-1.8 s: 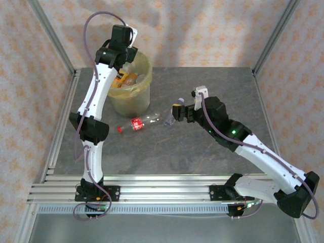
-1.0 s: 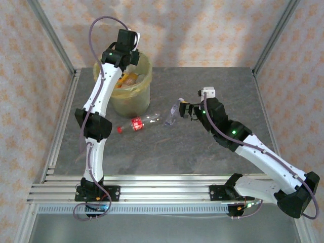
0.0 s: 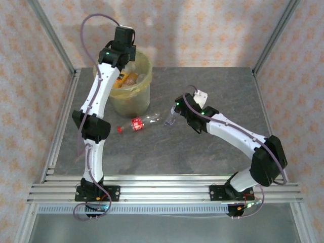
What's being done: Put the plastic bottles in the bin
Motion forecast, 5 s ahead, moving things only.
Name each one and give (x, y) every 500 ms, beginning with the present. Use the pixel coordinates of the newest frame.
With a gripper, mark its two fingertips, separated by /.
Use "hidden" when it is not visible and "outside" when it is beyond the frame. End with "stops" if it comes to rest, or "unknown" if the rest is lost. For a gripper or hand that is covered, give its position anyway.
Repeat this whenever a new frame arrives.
clear bottle with white cap: (174, 113) (174, 113) (175, 113) (176, 114) (177, 113) (178, 108) (178, 101) (169, 96) (163, 93) (161, 91) (159, 89)
robot's left gripper: (117, 48)/(128, 49) (95, 46)/(115, 45) (87, 74)/(110, 68) (86, 81)/(108, 73) (87, 82)/(107, 73) (88, 82)/(109, 73) (99, 81)/(118, 73) (136, 80)/(153, 78) (151, 83)/(166, 82) (156, 85)/(168, 84) (159, 84)/(166, 83)
robot's right gripper: (183, 105)/(200, 112) (176, 105)/(192, 113) (170, 110)/(185, 116) (169, 116)/(182, 121) (173, 119)/(183, 122) (176, 121)/(183, 122) (175, 112)/(183, 113) (164, 110)/(171, 108) (160, 106)/(166, 104) (157, 104)/(163, 101) (155, 104)/(162, 101)

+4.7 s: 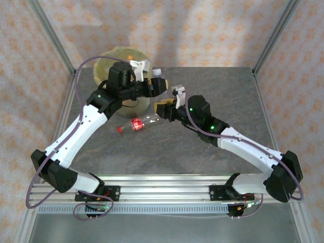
clear bottle with white cap: (160, 90) (157, 87) (137, 69) (112, 45) (110, 47) (112, 53) (113, 58) (113, 63) stops
robot's left gripper: (158, 84)/(167, 83) (159, 83)/(165, 83) (133, 55)/(142, 56) (109, 36)/(119, 38) (104, 43)/(113, 45) (106, 50)/(117, 53) (109, 53)/(125, 58) (110, 53)/(127, 56) (85, 58)/(108, 54) (79, 95)/(99, 84) (73, 96)/(93, 84)
robot's right gripper: (156, 104)/(161, 102) (153, 105)/(163, 100) (162, 100)/(178, 95) (166, 101)/(183, 98) (167, 103)/(184, 100) (167, 103)/(184, 101) (167, 103)/(184, 101) (168, 104)/(186, 102) (163, 105)/(181, 102) (150, 122)/(163, 110) (150, 118)/(160, 107)

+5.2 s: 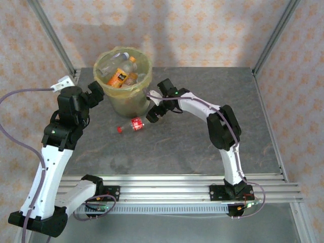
cola bottle with red label: (140, 123) (139, 126) (138, 130) (137, 135) (138, 136) (138, 134) (144, 117) (148, 101) (148, 90) (148, 80) (137, 56)
robot's left gripper: (73, 96)/(93, 84) (73, 96)/(92, 84) (75, 103)/(94, 90) (77, 106)/(95, 93) (75, 106)/(93, 93) (72, 107)/(91, 93) (88, 90)/(106, 83) (127, 89)/(142, 89) (147, 83)/(161, 86) (147, 79)/(156, 80) (128, 46)/(140, 50)
robot's right gripper: (149, 118)/(158, 107) (151, 124)/(159, 114) (147, 136)/(155, 125) (146, 142)/(153, 131) (146, 143)/(151, 136) (146, 145)/(149, 138) (149, 130)/(154, 123) (153, 107)/(161, 103) (149, 104)/(156, 100) (147, 102)/(154, 98) (149, 103)/(168, 95)

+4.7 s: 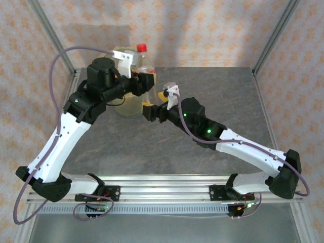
cola bottle with red label: (147, 76) (131, 43) (126, 54) (128, 61) (130, 67) (129, 69) (127, 69) (123, 69) stops
robot's left gripper: (144, 73)/(154, 75) (124, 39)/(136, 43) (122, 45)/(132, 51) (124, 55)/(133, 62) (123, 56)/(138, 69) (128, 57)/(138, 65) (126, 61)/(133, 66) (118, 62)/(128, 69) (107, 54)/(123, 62) (81, 71)/(107, 72) (71, 120)/(92, 110)
robot's right gripper: (143, 103)/(158, 95) (153, 101)/(173, 94) (165, 103)/(185, 98) (176, 101)/(198, 100) (179, 102)/(201, 101) (179, 102)/(201, 101) (180, 102)/(202, 101) (181, 101)/(202, 101) (181, 101)/(203, 101) (191, 101)/(213, 103) (214, 110)/(235, 118)

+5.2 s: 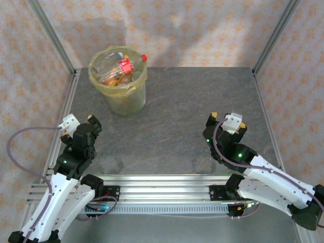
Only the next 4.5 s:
robot's left gripper: (70, 130)/(89, 117) (71, 130)/(88, 117) (69, 133)/(85, 120) (74, 124)/(92, 113) (81, 120)/(99, 112) (87, 118)/(105, 112) (95, 115)/(112, 112) (97, 113)/(114, 111) stops
robot's right gripper: (218, 114)/(239, 122) (224, 116)/(243, 126) (221, 113)/(240, 121) (225, 113)/(243, 120) (220, 113)/(238, 118) (221, 110)/(238, 114) (218, 112)/(235, 116) (219, 111)/(235, 115) stops

